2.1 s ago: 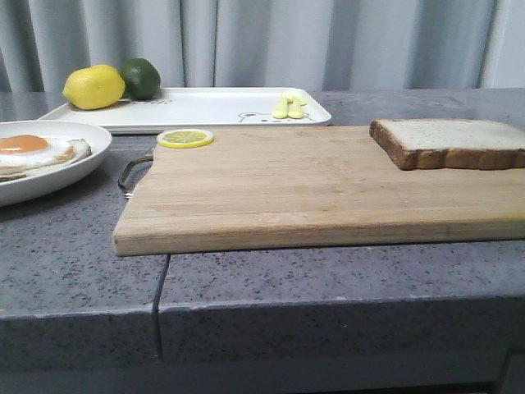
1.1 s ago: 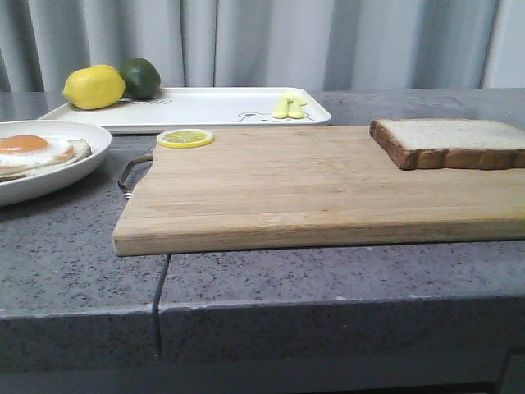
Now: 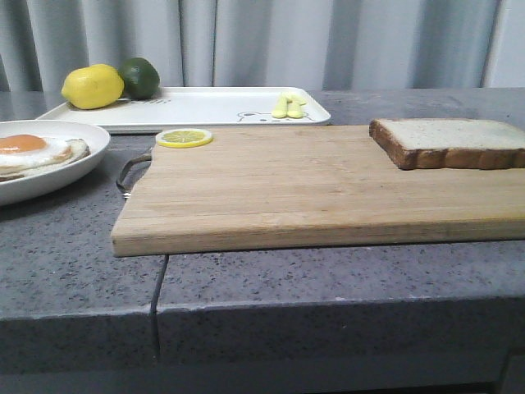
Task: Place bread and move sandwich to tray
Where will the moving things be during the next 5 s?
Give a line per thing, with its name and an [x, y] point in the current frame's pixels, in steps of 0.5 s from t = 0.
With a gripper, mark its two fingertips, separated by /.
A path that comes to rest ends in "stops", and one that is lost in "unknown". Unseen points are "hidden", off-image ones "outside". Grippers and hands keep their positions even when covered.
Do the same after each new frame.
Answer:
white bread slice: [453, 144] [453, 144] [453, 144] [453, 144] [453, 144] [453, 144] [452, 142] [405, 67] [161, 64] [44, 73] [3, 104]
robot's right gripper: outside outside outside outside [517, 107]/outside [492, 132]/outside [500, 137]/[514, 146] [446, 28]/[454, 37] [219, 21]/[228, 33] [67, 49]/[77, 61] [40, 96]/[57, 113]

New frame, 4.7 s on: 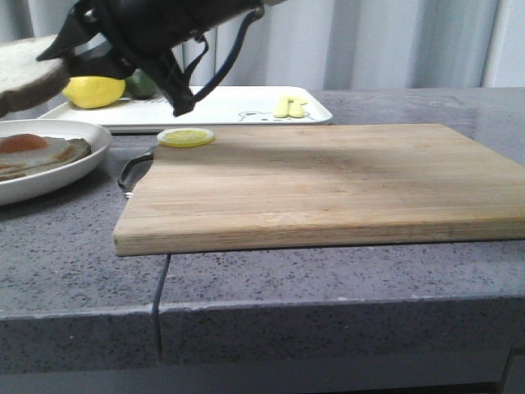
white bread slice: [2, 77] [3, 121] [7, 133] [7, 133] [7, 133] [7, 133] [7, 133] [11, 132] [23, 130] [67, 35] [153, 34]
round white plate: [13, 161] [13, 161] [13, 161] [13, 161] [13, 161] [13, 161] [13, 161] [17, 160] [28, 158] [68, 54] [138, 51]
fried egg: [20, 151] [20, 151] [20, 151] [20, 151] [20, 151] [20, 151] [20, 151] [25, 151] [37, 149] hidden hidden
sandwich base bread slice: [18, 162] [18, 162] [18, 162] [18, 162] [18, 162] [18, 162] [18, 162] [23, 161] [34, 159] hidden [161, 56]
robot's left gripper: outside outside outside outside outside outside outside outside outside outside [73, 42]/[74, 41]
robot's right gripper: [42, 67]/[53, 79] [38, 87]/[67, 116] [83, 40]/[94, 49] outside outside outside outside outside outside outside outside

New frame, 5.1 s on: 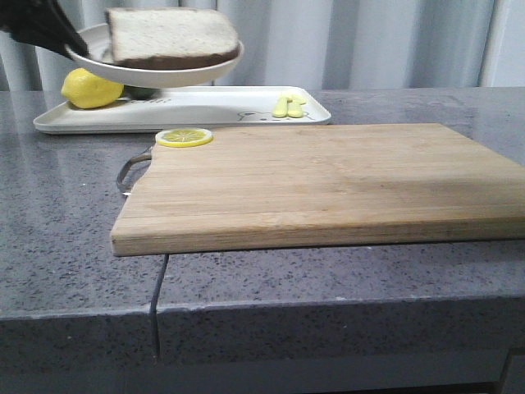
white bread slice: [172, 39] [185, 59] [197, 80] [200, 85] stops
round white plate: [154, 56] [168, 74] [183, 92] [187, 99] [189, 103] stops
sandwich base bread slice: [161, 56] [175, 75] [188, 94] [192, 99] stops
robot's left gripper: [92, 49]/[93, 48] [136, 81]/[138, 80] [135, 93]/[136, 92] [124, 95]/[135, 84] [105, 2]/[106, 0] outside outside outside outside outside outside

